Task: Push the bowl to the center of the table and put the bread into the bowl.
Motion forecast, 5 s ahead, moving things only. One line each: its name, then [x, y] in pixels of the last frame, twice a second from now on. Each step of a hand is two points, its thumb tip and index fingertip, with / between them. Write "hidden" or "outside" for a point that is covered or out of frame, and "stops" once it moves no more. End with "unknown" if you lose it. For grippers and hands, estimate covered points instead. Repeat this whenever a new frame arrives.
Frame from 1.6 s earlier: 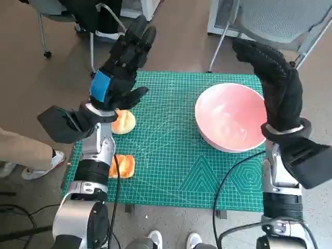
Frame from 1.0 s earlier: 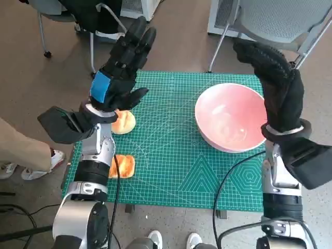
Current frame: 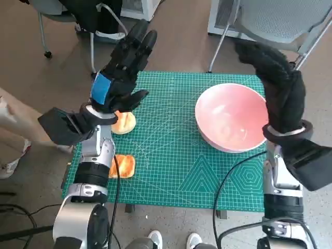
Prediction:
pink bowl: [233, 118] [233, 118] [233, 118] [233, 118] [233, 118] [233, 118] [233, 118] [233, 118] [226, 119] [217, 121] [209, 123]
left robot hand: [147, 92]/[155, 32] [145, 95]/[153, 35] [143, 97]/[151, 37] [141, 98]/[148, 39] [137, 98]/[143, 39] [134, 98]/[139, 39] [132, 97]/[138, 39] stops
right robot hand: [298, 73]/[237, 45] [317, 71]/[273, 50] [331, 71]/[300, 56] [331, 78]/[295, 69] [328, 85]/[292, 84] [320, 95]/[287, 96] [312, 98]/[280, 99] [303, 101]/[272, 102] [287, 99]/[263, 100] [276, 98]/[253, 100] [264, 97]/[242, 99]

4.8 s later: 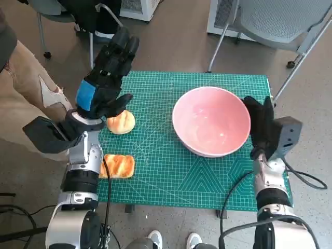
pink bowl: [211, 122] [205, 124] [199, 126] [194, 128] stops
left robot hand: [131, 96]/[136, 38] [130, 96]/[135, 39] [130, 96]/[134, 40] [129, 96]/[134, 40] [129, 96]/[133, 40] [130, 97]/[134, 41] [132, 99]/[137, 42] [126, 114]/[131, 51] [111, 138]/[120, 74] [106, 151]/[122, 102] [101, 164]/[125, 130]
right robot hand: [268, 98]/[245, 99] [259, 97]/[237, 99] [249, 96]/[228, 98] [243, 94]/[222, 97] [253, 87]/[227, 89] [273, 70]/[237, 62] [266, 74]/[223, 58] [262, 76]/[214, 54] [262, 76]/[213, 54] [261, 75]/[211, 54] [260, 75]/[210, 55]

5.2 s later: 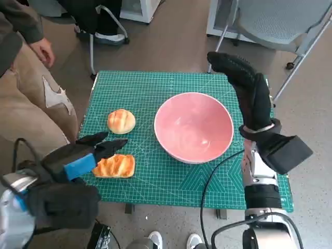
left robot hand: [99, 169]/[126, 141] [100, 171]/[127, 140] [102, 173]/[129, 140] [103, 175]/[129, 141] [104, 177]/[128, 143] [105, 178]/[124, 157] [105, 178]/[125, 158] [105, 178]/[125, 157] [106, 177]/[126, 156] [106, 174]/[126, 155] [106, 170]/[126, 155]
right robot hand: [260, 75]/[210, 55] [264, 75]/[212, 55] [268, 76]/[215, 55] [270, 76]/[216, 56] [270, 77]/[216, 57] stops

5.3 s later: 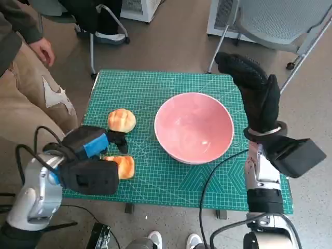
oblong bread loaf: [113, 167] [113, 166] [113, 165] [113, 165] [113, 165] [113, 165] [113, 165] [113, 163] [114, 160] stops
left robot hand: [104, 160]/[125, 151] [109, 148]/[125, 138] [112, 144]/[126, 134] [105, 168]/[132, 139] [104, 174]/[133, 141] [106, 174]/[133, 141] [108, 175]/[133, 141] [109, 173]/[132, 143] [110, 171]/[131, 145] [111, 170]/[129, 147] [110, 171]/[129, 151]

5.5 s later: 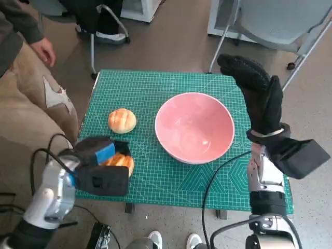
oblong bread loaf: [113, 162] [119, 129] [149, 102] [167, 100] [179, 103] [192, 105] [191, 119] [186, 136] [191, 135] stops
left robot hand: [109, 173]/[128, 156] [110, 145]/[135, 117] [138, 118]/[169, 91] [158, 113]/[189, 89] [173, 113]/[203, 92] [188, 114]/[218, 95] [183, 110]/[214, 84] [171, 105]/[206, 70] [114, 100]/[151, 52] [101, 111]/[128, 65] [105, 116]/[130, 72]
right robot hand: [275, 77]/[220, 58] [274, 74]/[219, 54] [272, 73]/[218, 54] [277, 75]/[222, 55] [283, 77]/[228, 56] [290, 79]/[234, 57] [287, 80]/[233, 58] [282, 81]/[230, 59] [278, 80]/[226, 59] [272, 79]/[221, 59] [271, 78]/[219, 60]

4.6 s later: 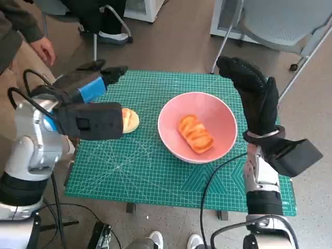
left robot hand: [101, 114]/[126, 69] [106, 117]/[131, 73] [110, 122]/[131, 82] [115, 127]/[132, 91] [118, 132]/[132, 99] [118, 134]/[131, 102] [117, 136]/[130, 106] [117, 136]/[131, 106] [117, 135]/[131, 106] stops
right robot hand: [271, 79]/[219, 60] [271, 78]/[219, 60] [274, 79]/[222, 60] [278, 79]/[224, 60] [281, 79]/[227, 60] [282, 80]/[229, 59] [284, 80]/[231, 59] [287, 81]/[233, 59] [290, 82]/[235, 60] stops

